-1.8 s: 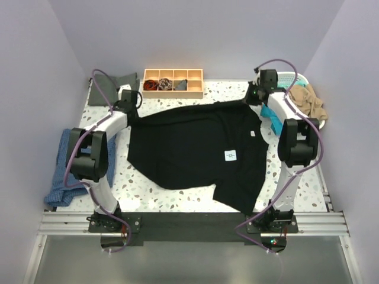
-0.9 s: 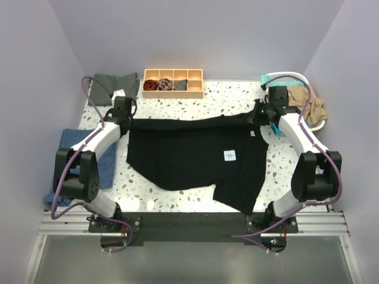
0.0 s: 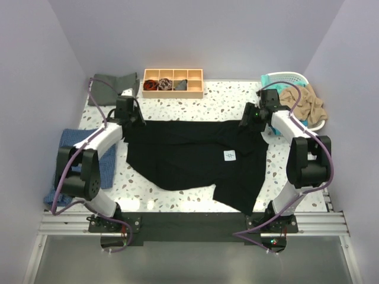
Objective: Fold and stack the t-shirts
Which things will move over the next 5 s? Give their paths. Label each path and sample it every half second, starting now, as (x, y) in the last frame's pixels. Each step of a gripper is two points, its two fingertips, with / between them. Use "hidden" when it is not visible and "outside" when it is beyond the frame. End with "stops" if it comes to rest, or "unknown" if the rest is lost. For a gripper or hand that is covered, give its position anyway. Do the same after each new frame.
robot's left gripper: (140, 123)/(144, 122) (157, 132)/(161, 132) (159, 132)/(162, 132) (159, 133)/(162, 132) (159, 134)/(162, 133) (160, 135)/(164, 134) (160, 135)/(164, 134) (160, 135)/(164, 134) (160, 138)/(163, 138) (166, 163)/(169, 163) (144, 182)/(147, 181)
robot's right gripper: (240, 126)/(250, 129) (244, 141)/(252, 144) (242, 152)/(251, 156) (243, 147)/(248, 150) (241, 147)/(241, 147) (234, 156)/(243, 157) (230, 134)/(238, 136) (224, 129)/(230, 130) (225, 134)/(233, 134) (226, 140)/(234, 140) (225, 144)/(233, 145)

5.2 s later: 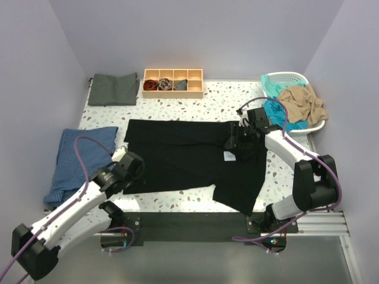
black t-shirt: (201, 158) (201, 158) (201, 158) (198, 151) (196, 145) (196, 145) (195, 147) stops
robot's left gripper: (139, 184)/(142, 182) (144, 165)/(149, 163) (146, 136)/(150, 135) (150, 131)/(154, 130) (148, 119)/(151, 118) (151, 118)/(155, 117) (153, 119)/(157, 118) stops
robot's right gripper: (225, 147)/(233, 147) (235, 147)/(245, 148) (235, 142)/(245, 144) (228, 135)/(237, 136) (223, 120)/(232, 122) (219, 122)/(228, 123) (216, 133)/(224, 133) (214, 146)/(224, 145) (211, 121)/(223, 120) (214, 126)/(225, 125) (218, 130)/(223, 129)

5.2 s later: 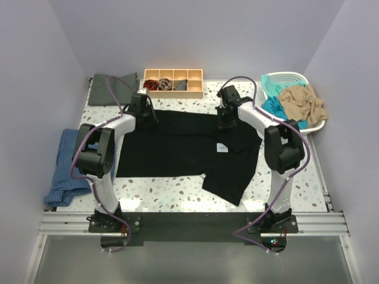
robot's right gripper: (220, 130)/(220, 130) (217, 130)/(226, 130) (215, 131)/(223, 130) (218, 129)/(218, 129) (212, 128)/(223, 127) (218, 126)/(220, 125) (221, 124)/(221, 124) (219, 134)/(219, 134) (201, 152)/(206, 151) (217, 136)/(228, 135) (230, 129)/(240, 130)

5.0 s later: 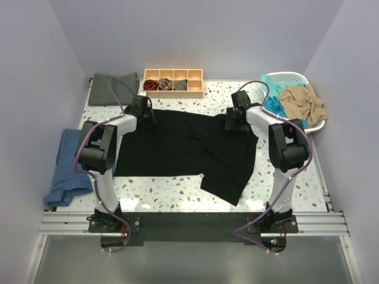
black t-shirt: (192, 149) (198, 143) (199, 142) (199, 142) (199, 142) (198, 142) (197, 143) (197, 142) (196, 140) (193, 137) (191, 133)
robot's left gripper: (151, 124)/(155, 123) (151, 124)/(154, 123) (156, 108)/(160, 108) (144, 166)/(151, 164) (135, 176)/(142, 172) (128, 181)/(138, 174) (129, 181)/(135, 176) (131, 175)/(131, 175) (132, 170)/(132, 170) (130, 162)/(130, 162) (125, 154)/(125, 154)
robot's right gripper: (229, 130)/(239, 131) (238, 116)/(250, 118) (240, 104)/(254, 107) (245, 161)/(259, 167) (241, 177)/(255, 184) (243, 183)/(254, 189) (239, 185)/(245, 187) (239, 185)/(240, 185) (240, 175)/(240, 175) (244, 156)/(244, 156) (245, 142)/(245, 143)

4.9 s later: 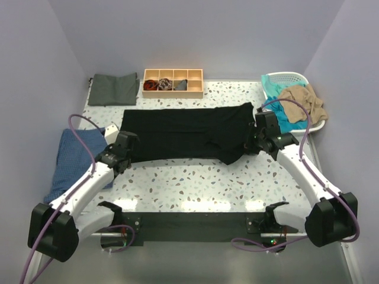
robot's left gripper: (125, 156)/(125, 156) (126, 144)/(126, 144) (128, 137)/(132, 135) (126, 128)/(131, 126) (130, 134)/(136, 132) stops
robot's right gripper: (245, 144)/(245, 144) (242, 133)/(242, 133) (234, 123)/(239, 124) (227, 122)/(235, 124) (221, 135)/(228, 136) (219, 143)/(226, 143) (208, 113)/(216, 114) (226, 119)/(236, 119) (232, 134)/(242, 134) (225, 128)/(235, 129) (219, 122)/(229, 122)

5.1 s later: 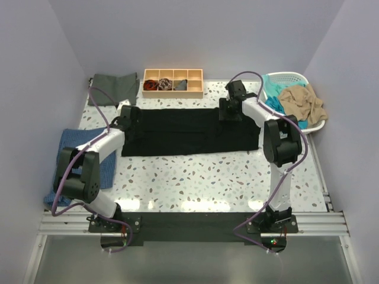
black t-shirt: (191, 131) (191, 131) (192, 132) (200, 146) (197, 158) (197, 158) (199, 158) (215, 159) (220, 153) stops
robot's left gripper: (132, 135)/(138, 133) (141, 124)/(147, 122) (148, 129)/(153, 128) (171, 173)/(177, 173) (172, 194)/(179, 196) (173, 155)/(182, 157) (180, 167)/(187, 169) (202, 180)/(208, 183) (204, 160)/(210, 162) (189, 141)/(198, 144) (189, 148)/(197, 151)
robot's right gripper: (220, 121)/(230, 121) (226, 121)/(237, 122) (225, 121)/(235, 122) (219, 109)/(230, 110) (208, 113)/(219, 114) (222, 105)/(234, 105) (224, 125)/(236, 125) (221, 110)/(233, 111) (225, 107)/(237, 109) (235, 105)/(250, 107) (234, 140)/(244, 140)

